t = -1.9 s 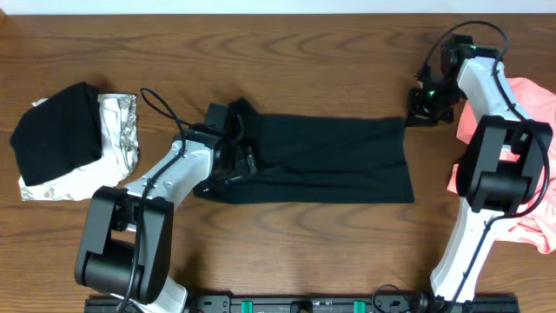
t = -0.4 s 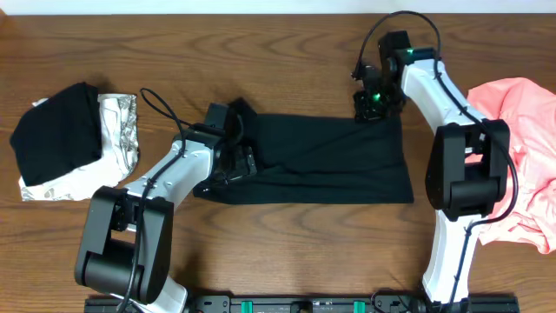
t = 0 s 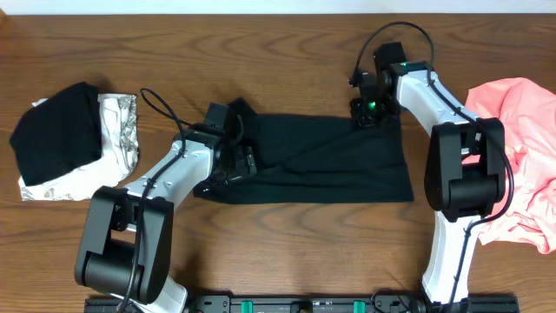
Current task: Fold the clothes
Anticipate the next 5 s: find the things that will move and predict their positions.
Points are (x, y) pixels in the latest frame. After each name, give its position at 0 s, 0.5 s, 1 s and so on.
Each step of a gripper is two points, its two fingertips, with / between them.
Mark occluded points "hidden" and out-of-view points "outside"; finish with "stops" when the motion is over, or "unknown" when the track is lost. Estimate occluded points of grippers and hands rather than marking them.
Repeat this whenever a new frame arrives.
dark green-black shirt: (302, 158) (301, 145) (301, 146) (301, 146) (301, 145) (301, 145) (301, 145) (302, 149) (303, 153) (303, 157) (304, 158)
robot's left gripper: (217, 180)/(250, 170) (217, 180)/(250, 170) (217, 180)/(250, 171) (217, 180)/(250, 171) (217, 180)/(250, 171) (217, 180)/(250, 171) (217, 180)/(250, 171) (217, 180)/(250, 171) (217, 180)/(250, 171) (213, 181)/(250, 172) (209, 122)/(249, 116)
robot's right gripper: (353, 123)/(354, 123) (347, 101)/(355, 100) (349, 101)/(370, 100) (381, 107)/(405, 107) (390, 112)/(414, 113) (389, 119)/(412, 120) (377, 143)/(398, 143) (383, 160)/(404, 160) (388, 173)/(410, 176) (386, 172)/(411, 178) (386, 124)/(418, 130)

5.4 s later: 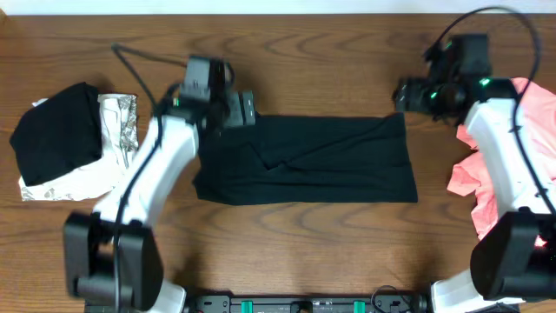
robot's left gripper: (210, 109)/(250, 103) (206, 103)/(241, 95) (214, 103)/(248, 97) (218, 99)/(251, 94) (219, 99)/(254, 95) (234, 105)/(237, 105) (235, 104)/(235, 104) (232, 108)/(232, 108) (231, 113)/(232, 113) (223, 99)/(244, 96) (223, 92)/(245, 92)
robot's right gripper: (396, 92)/(429, 97) (389, 91)/(421, 97) (381, 100)/(408, 105) (381, 98)/(407, 103) (382, 98)/(407, 103) (383, 99)/(406, 103) (383, 99)/(406, 104) (384, 100)/(406, 104) (386, 101)/(402, 104) (383, 107)/(400, 110) (383, 108)/(400, 111)

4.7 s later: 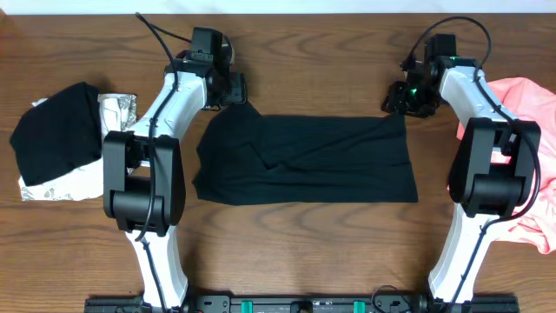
robot's left gripper: (223, 94)/(245, 92) (225, 96)/(246, 96) (235, 105)/(236, 105) (235, 105)/(236, 105) (234, 111)/(234, 111) (230, 109)/(231, 109) (223, 89)/(248, 94) (223, 91)/(248, 98) (239, 103)/(247, 106) (241, 109)/(242, 110) (238, 108)/(238, 108)
robot's right gripper: (383, 107)/(400, 110) (379, 109)/(396, 112) (379, 109)/(396, 112) (379, 109)/(396, 112) (380, 109)/(395, 112) (380, 112)/(395, 114) (380, 112)/(395, 115) (380, 112)/(395, 115) (380, 112)/(395, 115) (380, 113)/(395, 115) (391, 118)/(391, 118)

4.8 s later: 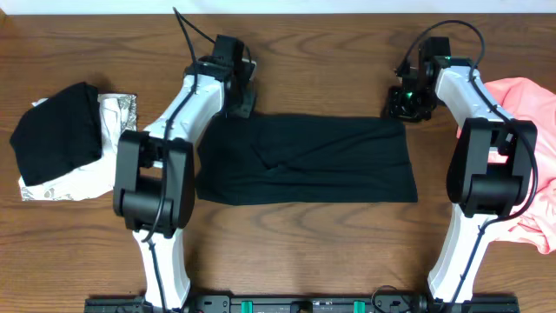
dark green-black shirt: (304, 159) (306, 161) (307, 163) (310, 165) (311, 168) (310, 170) stops
robot's left gripper: (239, 106)/(240, 106) (237, 117)/(238, 117) (240, 127)/(240, 127) (239, 134)/(240, 134) (241, 142)/(242, 142) (242, 145)/(242, 145) (238, 145)/(239, 145) stops
robot's right gripper: (384, 116)/(392, 117) (397, 119)/(397, 119) (396, 129)/(396, 129) (404, 121)/(404, 121) (409, 135)/(411, 136) (414, 146)/(423, 149) (416, 145)/(420, 146) (405, 126)/(412, 128) (409, 144)/(424, 148) (418, 122)/(427, 136) (413, 142)/(418, 159)

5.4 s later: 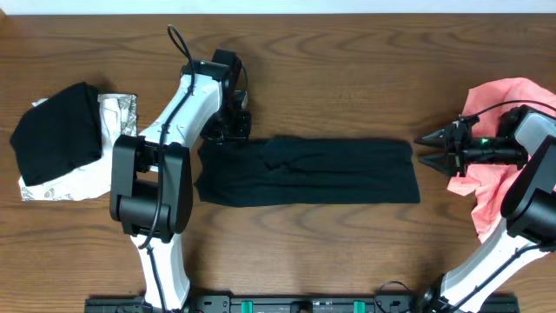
robot's left gripper: (235, 145)/(235, 145) (235, 144)/(235, 144) (235, 144)/(236, 144) (235, 144)/(236, 144) (235, 144)/(236, 144) (235, 144)/(236, 144) (233, 150)/(234, 150) (229, 152)/(236, 153) (228, 154)/(236, 155) stops
robot's right gripper: (416, 140)/(420, 158) (418, 148)/(424, 156) (415, 153)/(423, 156) (399, 138)/(408, 136) (411, 123)/(424, 124) (412, 126)/(413, 126) (389, 128)/(391, 128) (391, 126)/(393, 126) (393, 142)/(395, 142) (404, 157)/(408, 157) (421, 134)/(426, 135)

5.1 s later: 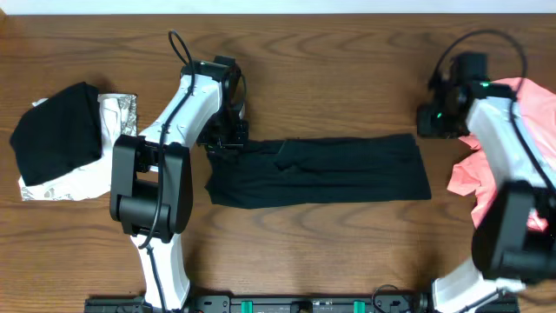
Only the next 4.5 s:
robot's left gripper: (227, 157)/(235, 157) (229, 155)/(235, 156) (229, 155)/(235, 156) (228, 157)/(235, 157) (226, 160)/(235, 160) (231, 154)/(232, 154) (265, 134)/(266, 134) (258, 170)/(259, 170) (255, 172)/(255, 172) (249, 169)/(249, 169)
robot's right gripper: (422, 124)/(428, 124) (384, 122)/(389, 122) (377, 145)/(381, 145) (386, 155)/(394, 156) (391, 156)/(401, 157) (393, 155)/(404, 157) (394, 155)/(405, 157) (394, 156)/(405, 157) (396, 157)/(408, 159) (398, 157)/(411, 159)

